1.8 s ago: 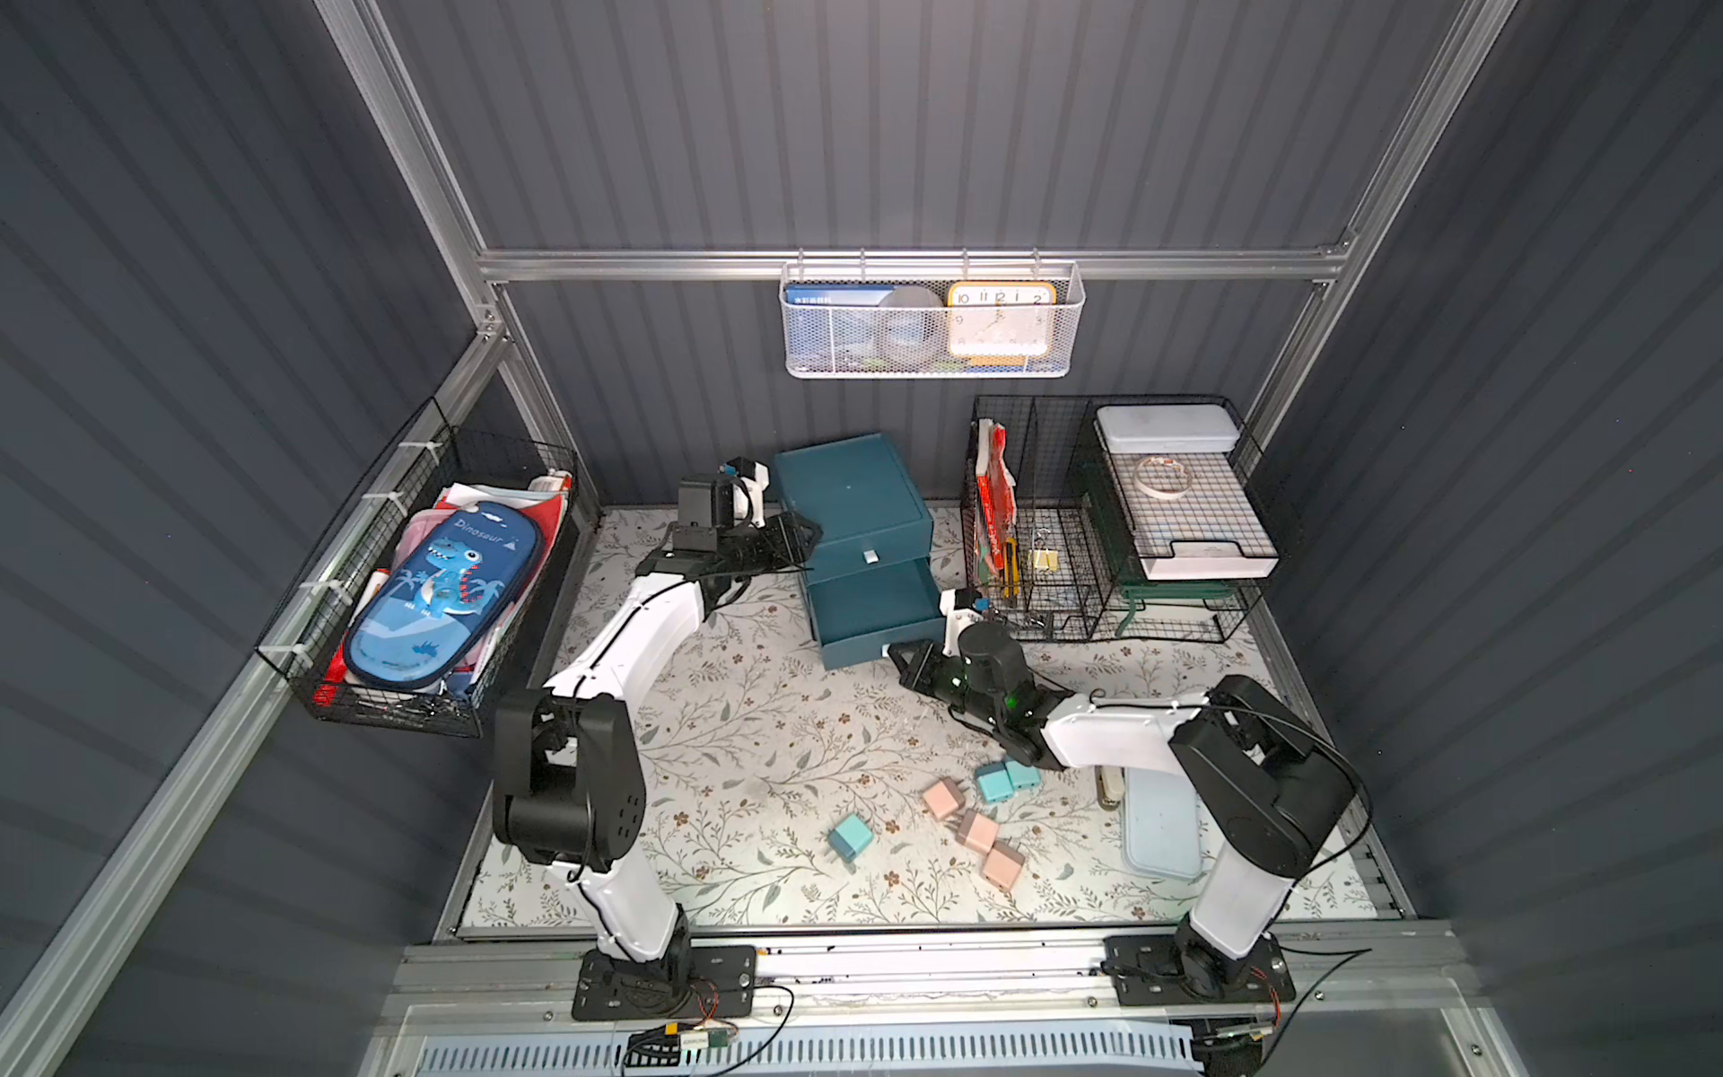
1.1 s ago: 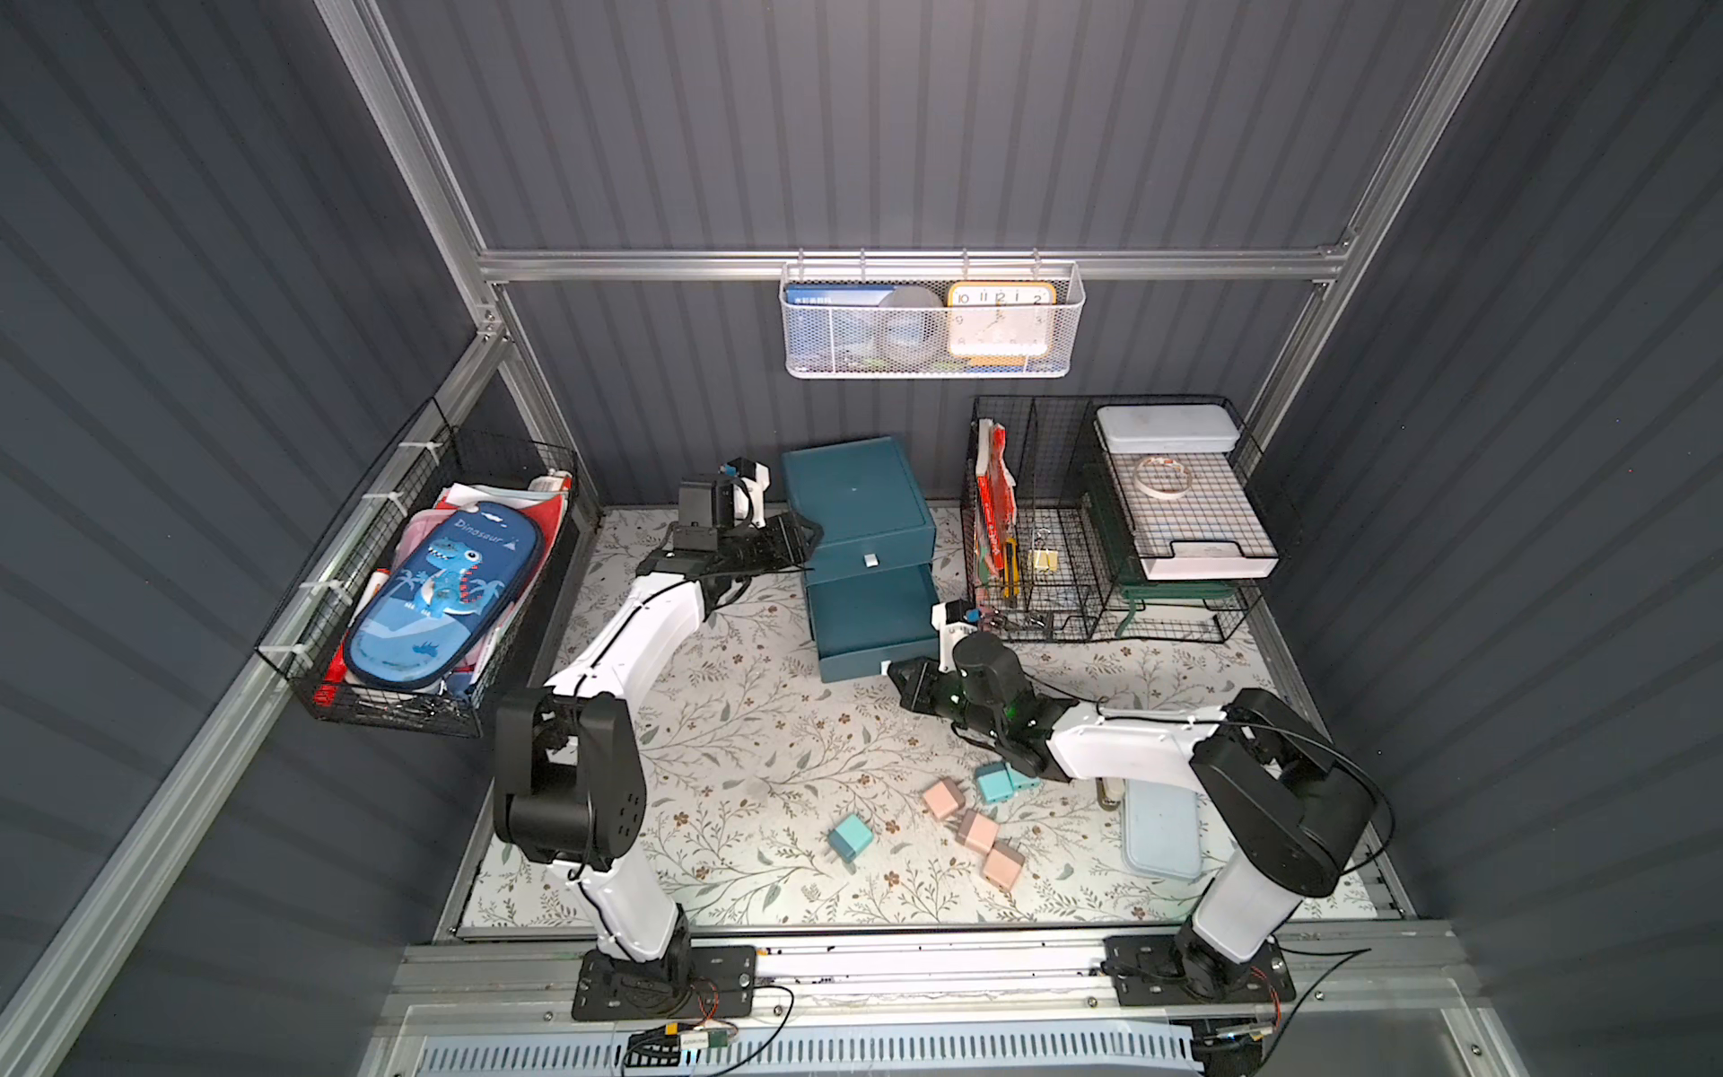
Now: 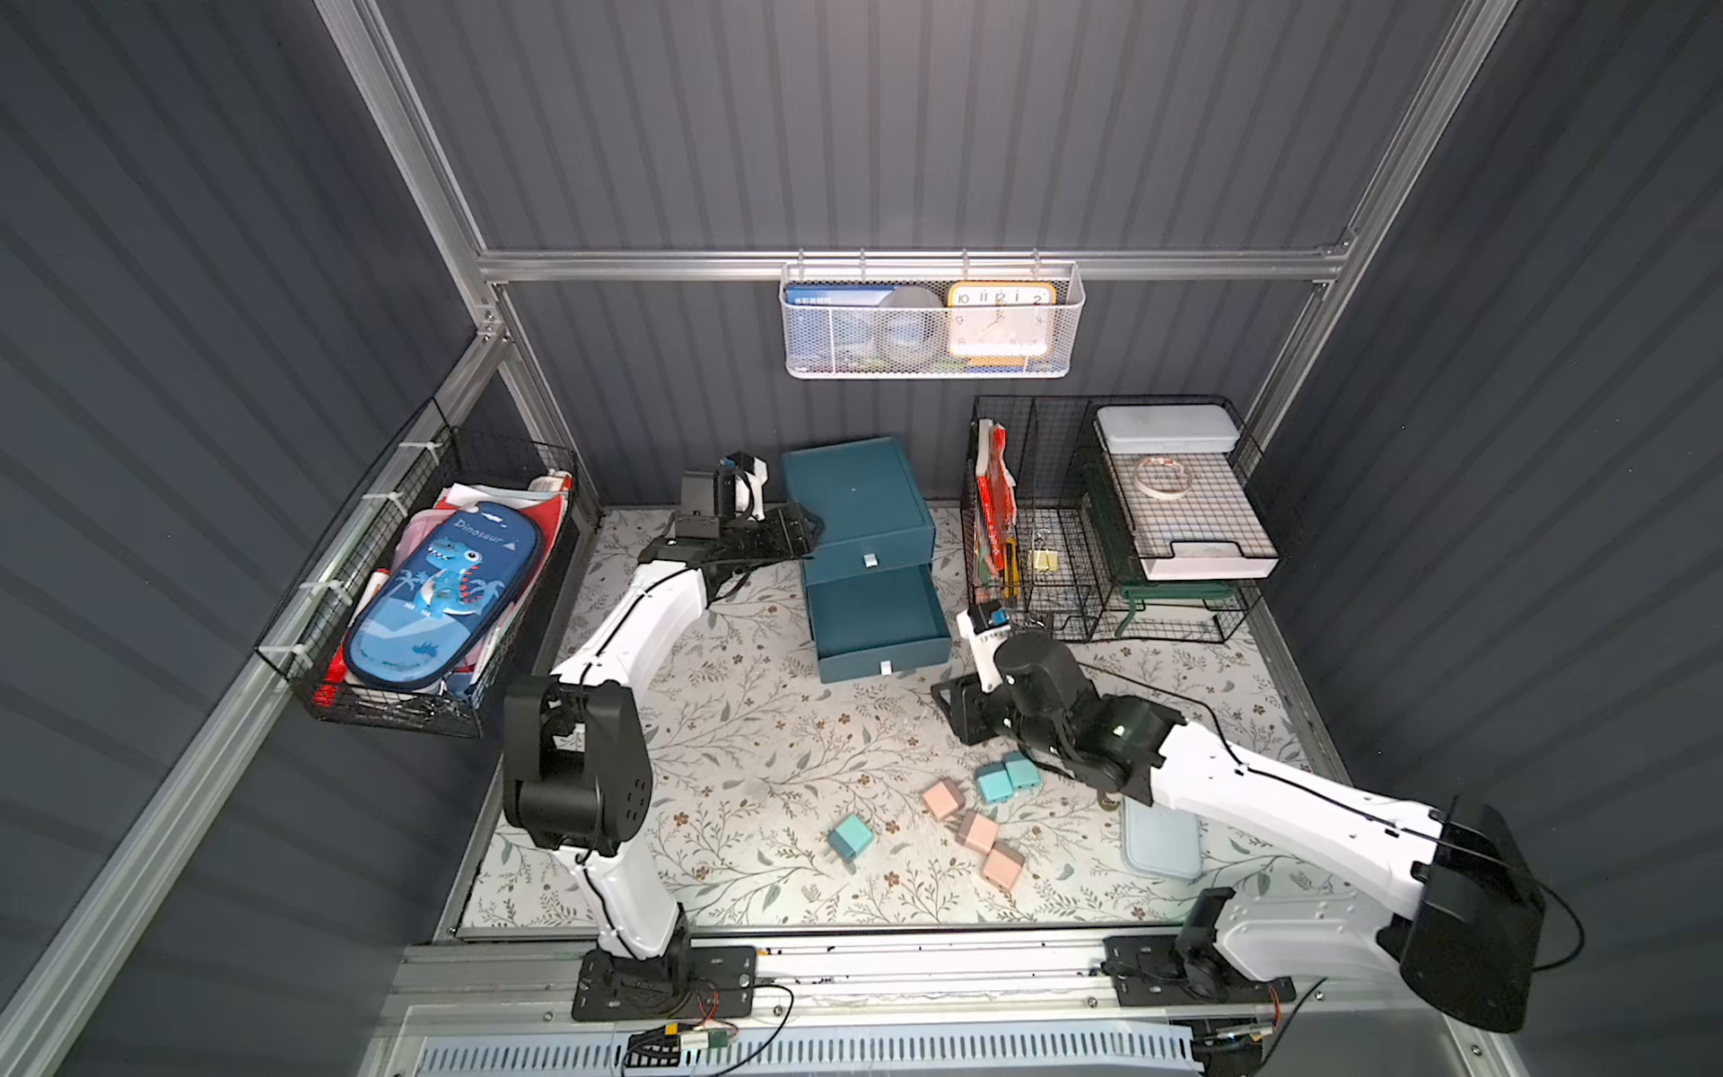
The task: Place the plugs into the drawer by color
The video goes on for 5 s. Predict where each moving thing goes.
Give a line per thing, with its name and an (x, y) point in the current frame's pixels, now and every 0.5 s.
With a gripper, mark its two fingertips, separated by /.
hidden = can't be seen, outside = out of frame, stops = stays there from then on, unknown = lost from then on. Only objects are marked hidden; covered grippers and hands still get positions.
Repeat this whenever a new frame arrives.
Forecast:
right gripper: (931, 700)/(948, 684) (933, 779)/(944, 751) (932, 824)/(940, 789) (919, 813)/(929, 780) (905, 801)/(918, 771) (910, 804)/(923, 773) (934, 803)/(941, 768) (918, 794)/(941, 770) (910, 792)/(938, 772) (907, 792)/(937, 775) (910, 712)/(938, 697)

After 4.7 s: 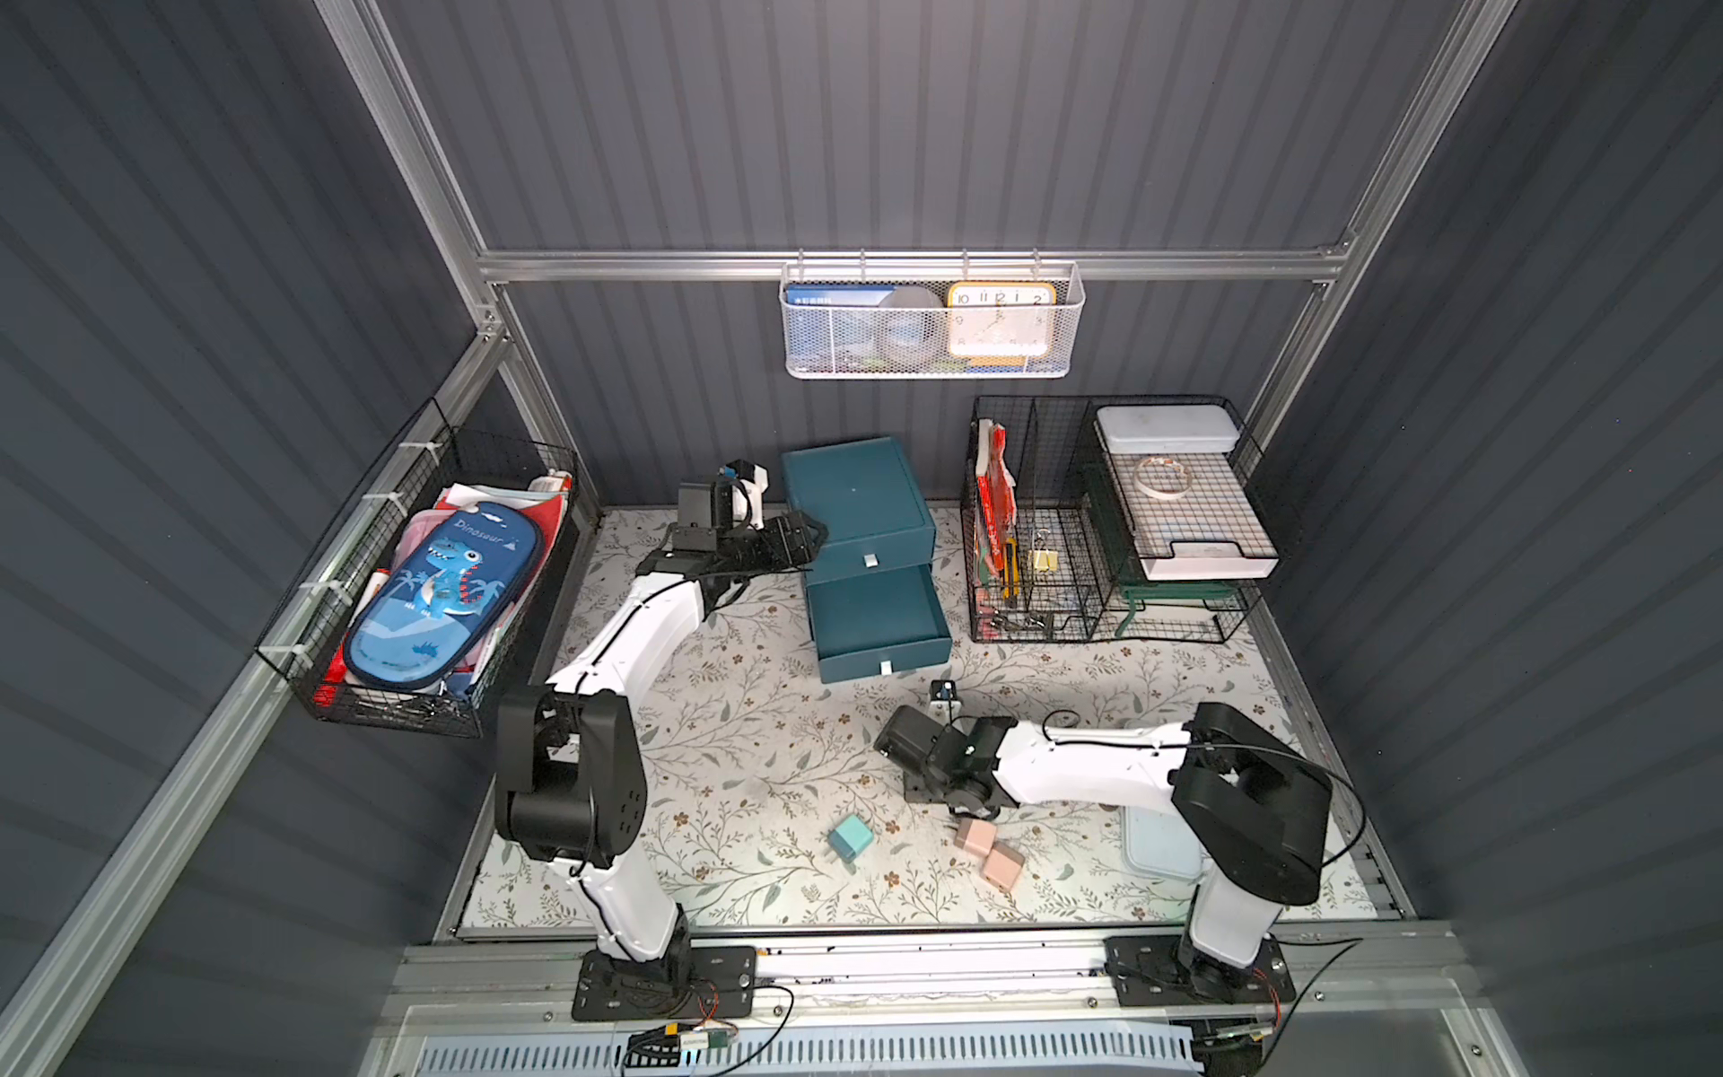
right gripper: (907, 792)/(937, 775) (912, 659)/(939, 645) (902, 628)/(931, 619) (898, 632)/(929, 624) (896, 634)/(931, 625) (927, 682)/(959, 666) (972, 792)/(995, 766) (967, 848)/(990, 818) (956, 854)/(983, 824) (949, 842)/(976, 815) (930, 821)/(966, 805)

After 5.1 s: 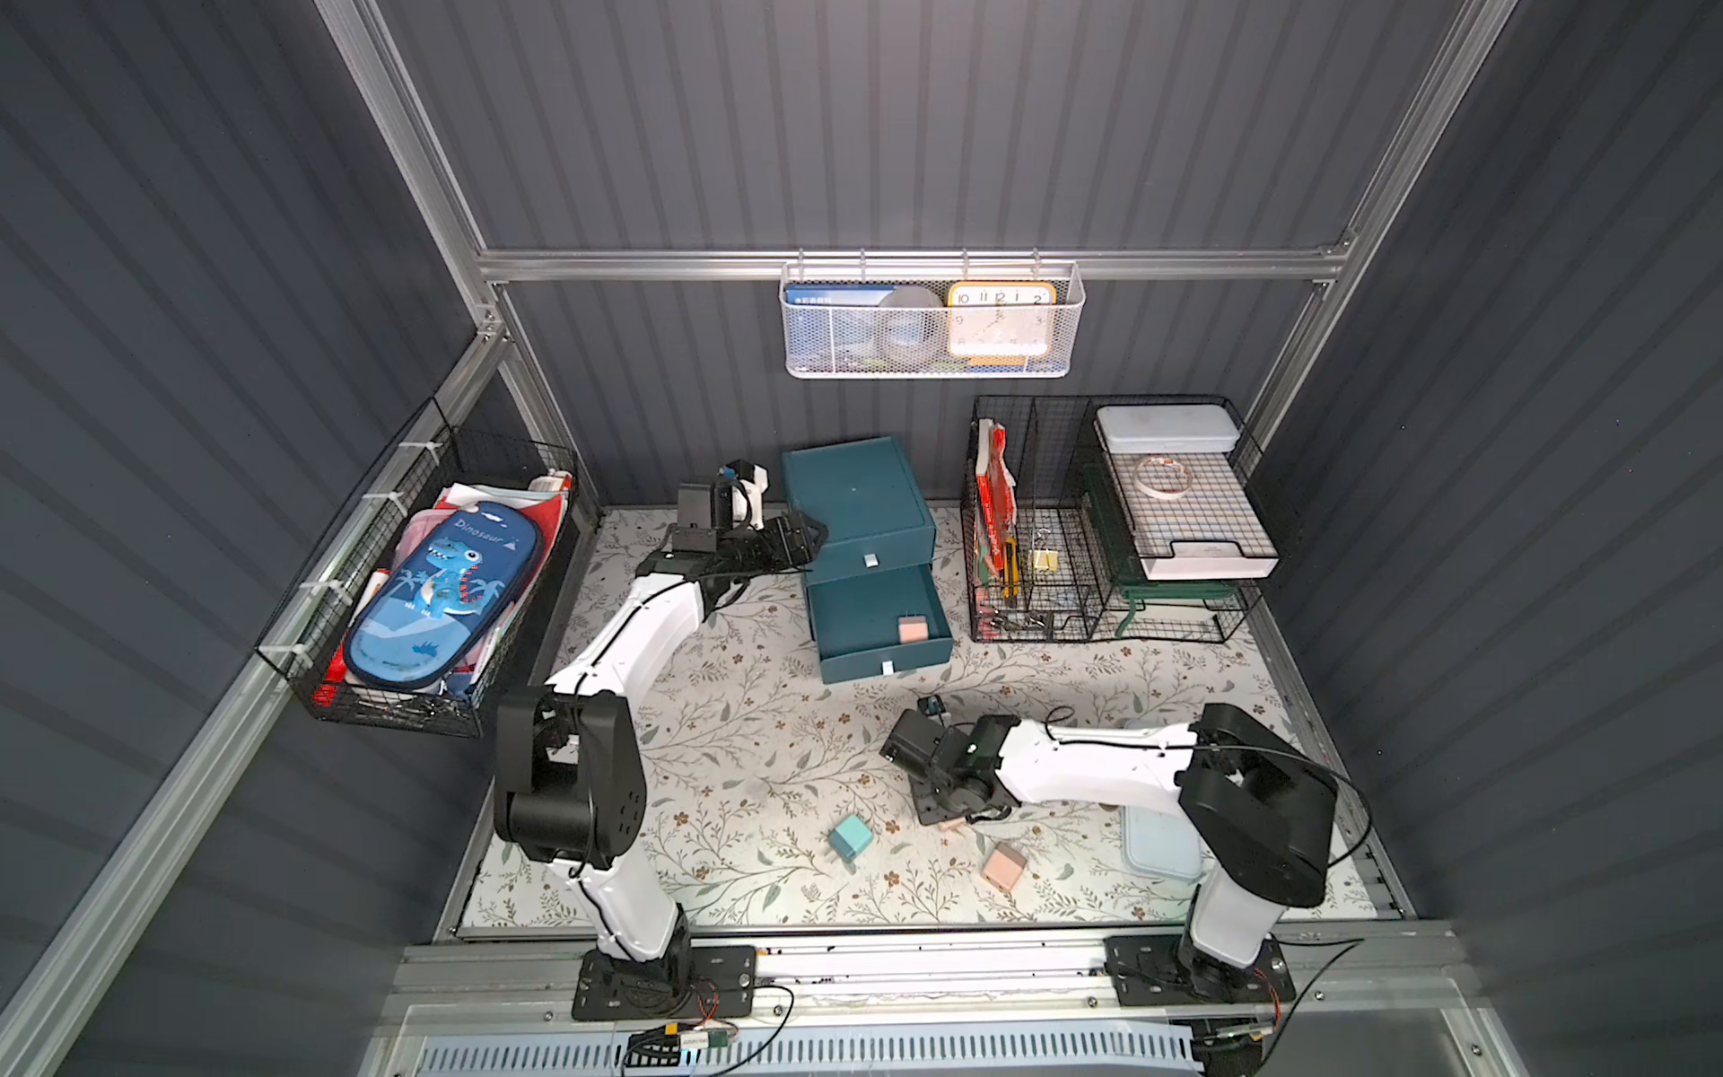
pink plug: (956, 813) hidden hidden hidden hidden hidden (883, 635) stops
right gripper: (926, 816)/(964, 802) (918, 813)/(950, 802) (929, 810)/(961, 800) (915, 635)/(945, 627) (870, 633)/(899, 625) (867, 641)/(896, 633) (864, 635)/(905, 627) (911, 733)/(954, 728) (958, 831)/(1003, 829) (976, 873)/(1022, 874) (980, 875)/(1020, 878)

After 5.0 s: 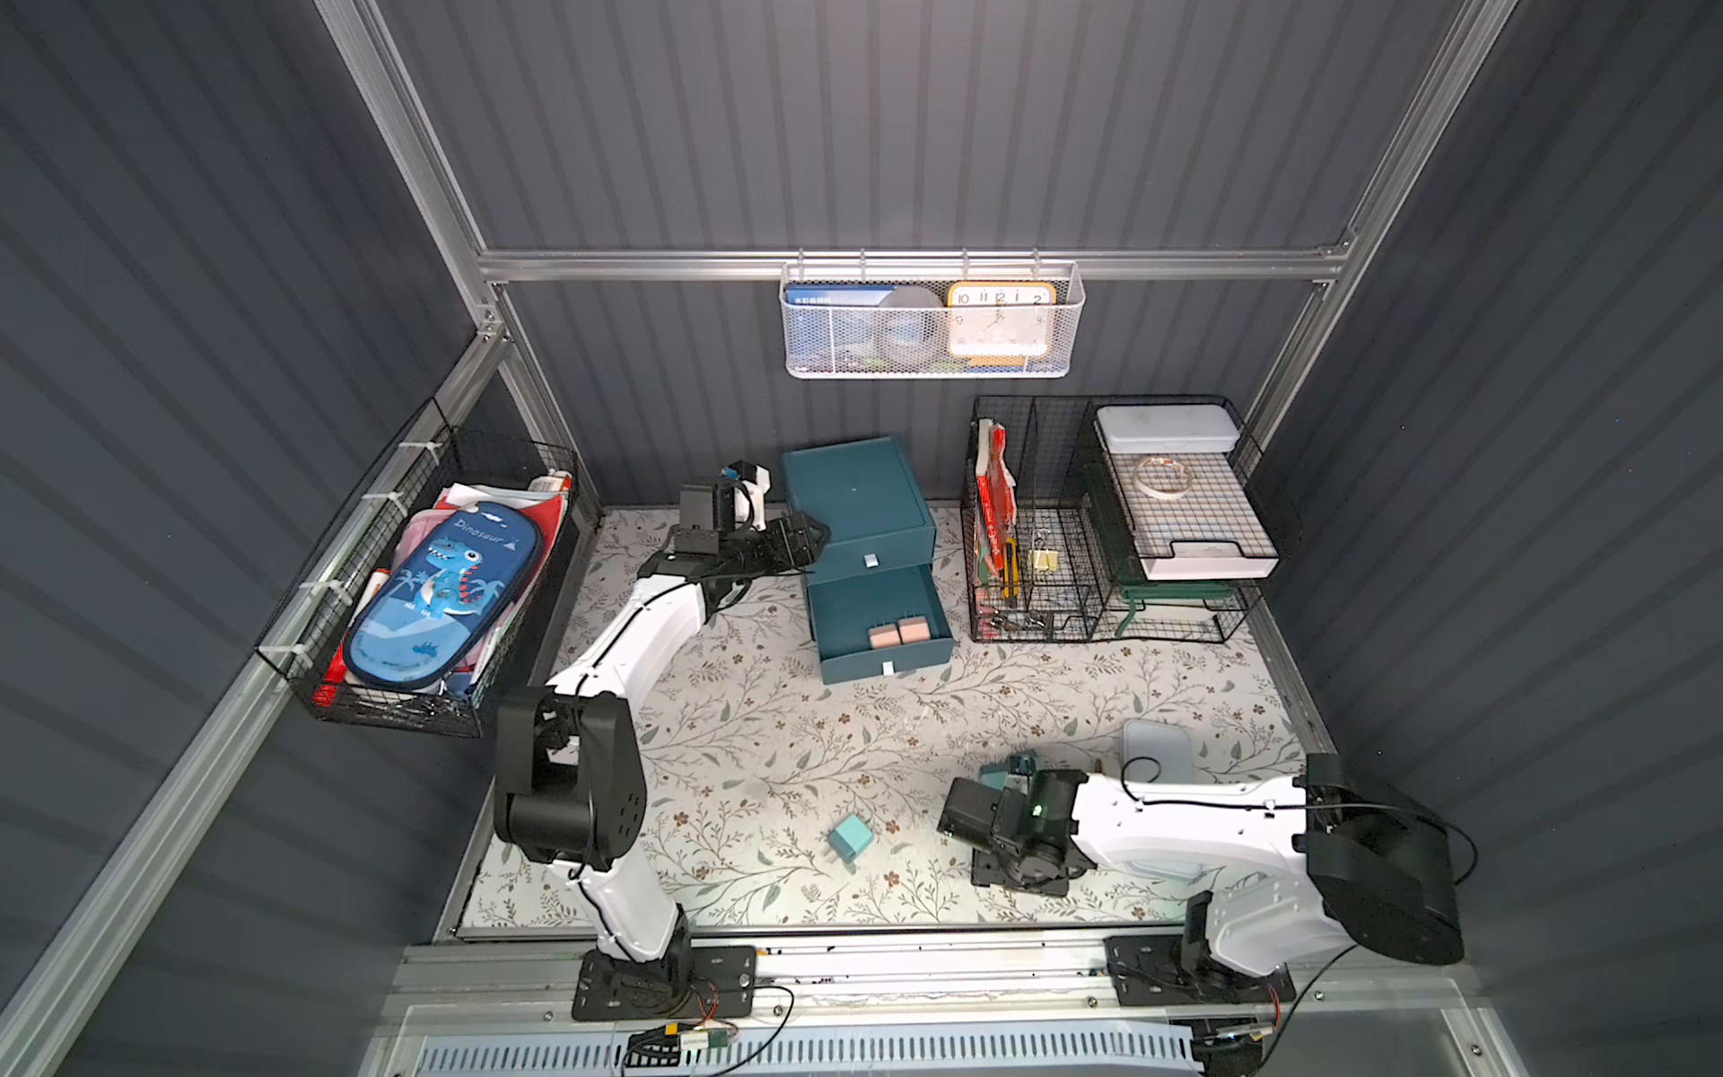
teal drawer with white tab: (878, 625) (878, 625) (878, 625) (878, 625) (878, 625) (878, 625) (878, 625) (877, 623) (873, 603) (870, 577) (869, 572)
right gripper: (980, 875)/(1020, 878) (985, 875)/(1018, 878) (953, 807)/(984, 809) (866, 656)/(896, 655) (831, 641)/(861, 638) (833, 650)/(863, 646) (856, 663)/(887, 654) (893, 700)/(906, 689) (877, 660)/(890, 651) (863, 622)/(877, 614) (864, 618)/(877, 607)

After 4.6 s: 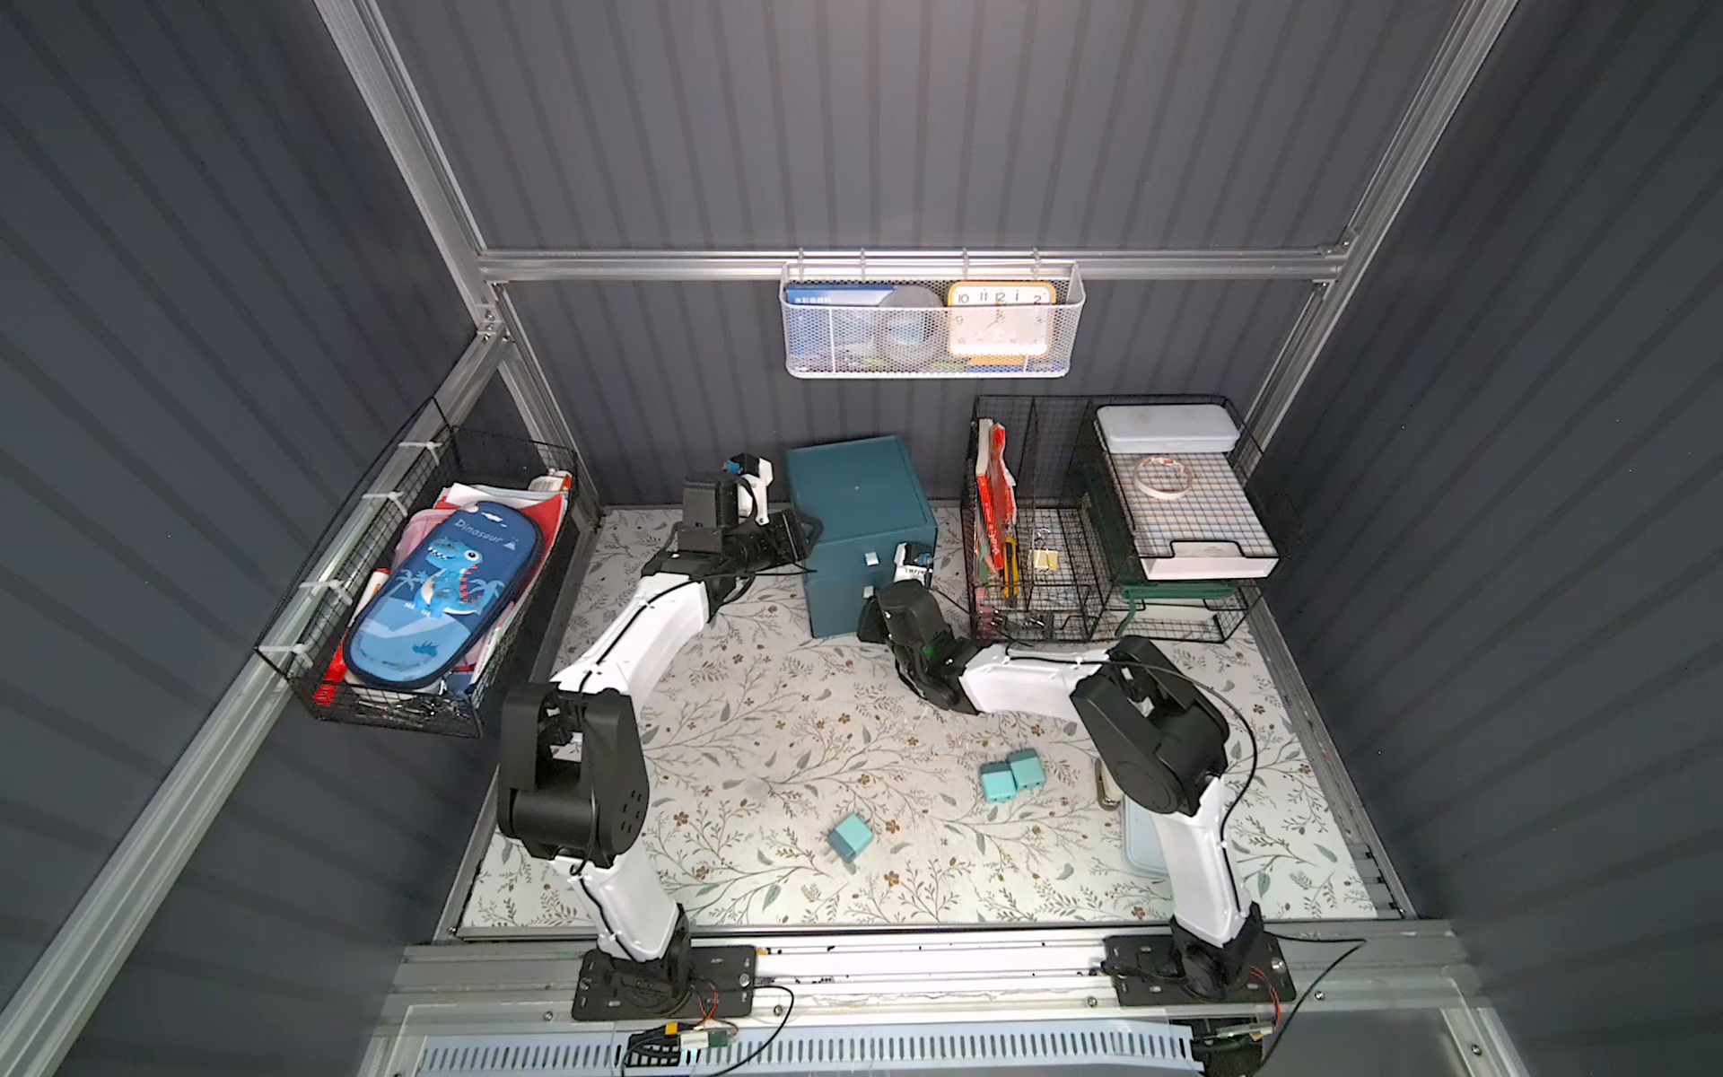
teal drawer with white tab: (864, 606) (864, 603) (864, 601) (864, 600) (864, 598) (864, 598) (864, 598) (864, 598) (867, 611) (874, 633) (881, 644)
right gripper: (861, 617)/(875, 609) (864, 618)/(877, 607) (866, 619)/(880, 606) (870, 622)/(884, 607) (862, 609)/(876, 598) (861, 611)/(870, 603) (863, 611)/(870, 606) (866, 613)/(871, 607) (873, 635)/(879, 629) (885, 669)/(890, 664) (900, 703)/(908, 694)

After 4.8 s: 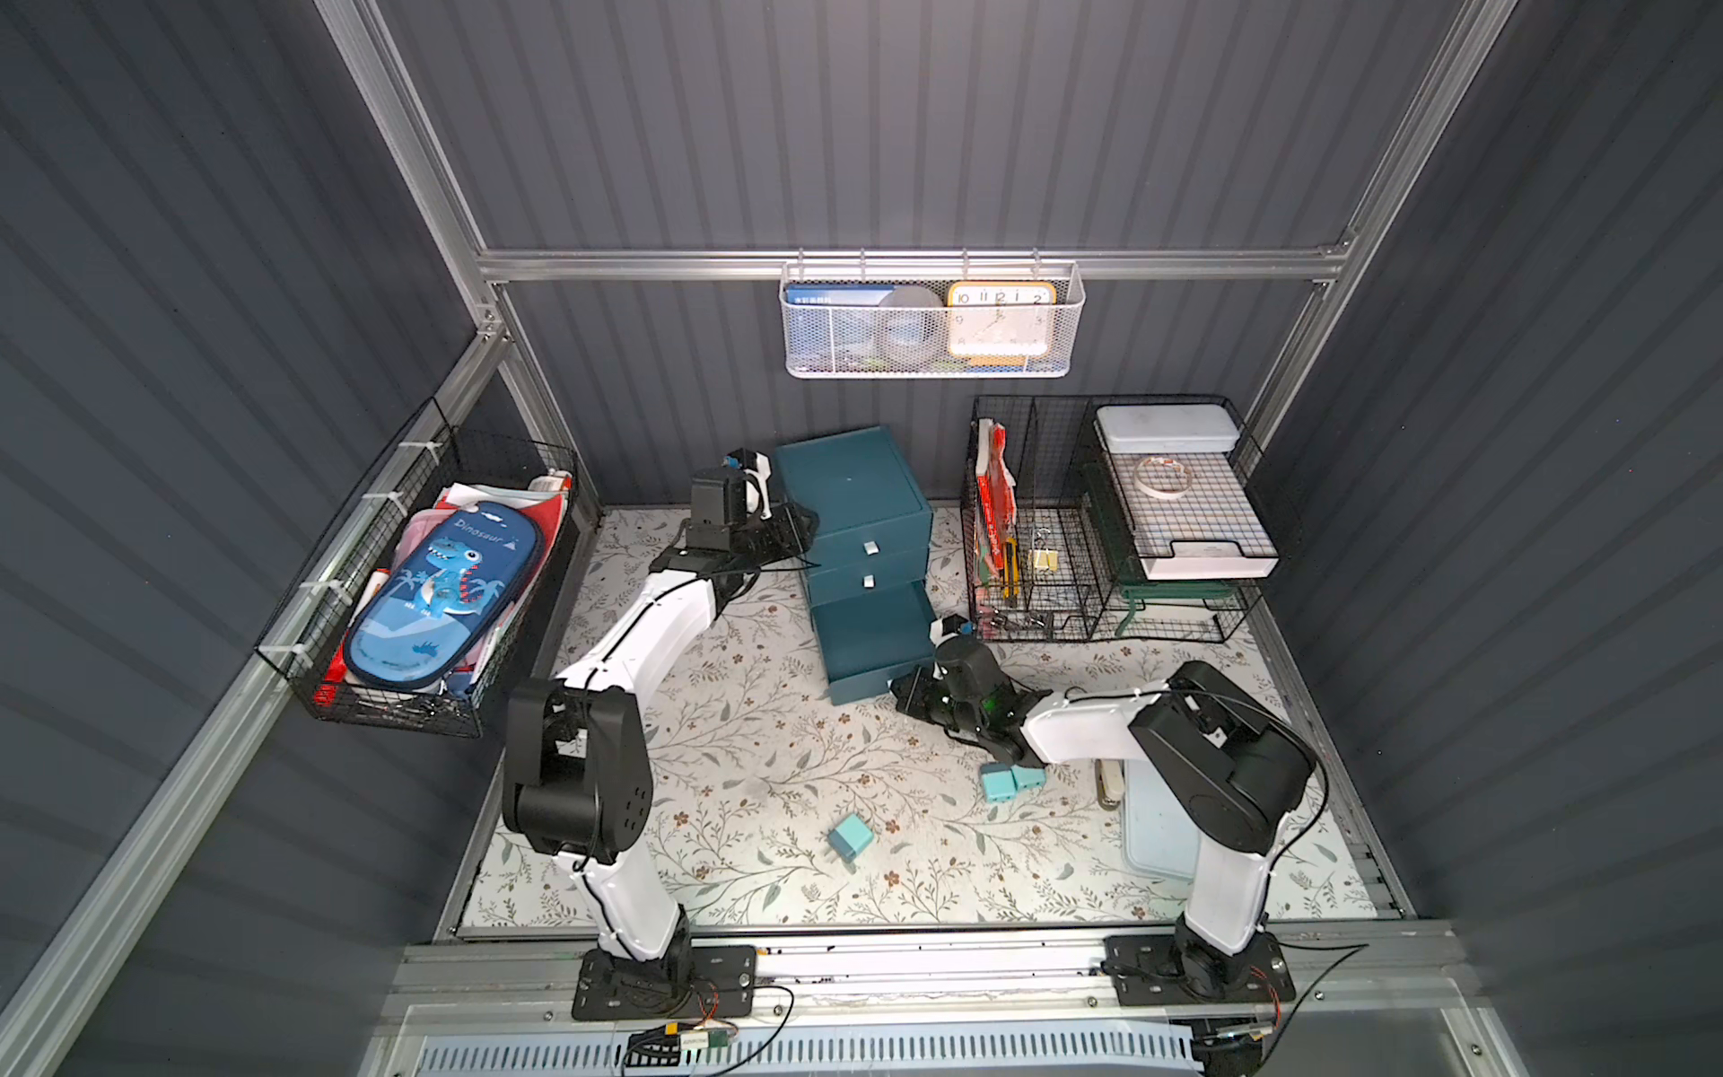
right gripper: (891, 687)/(896, 681) (914, 727)/(925, 714) (937, 767)/(953, 746) (985, 797)/(1007, 770) (977, 792)/(1010, 770) (977, 795)/(1012, 774) (977, 796)/(1011, 779) (970, 779)/(999, 766) (930, 704)/(959, 692) (900, 656)/(929, 645) (901, 660)/(931, 650)

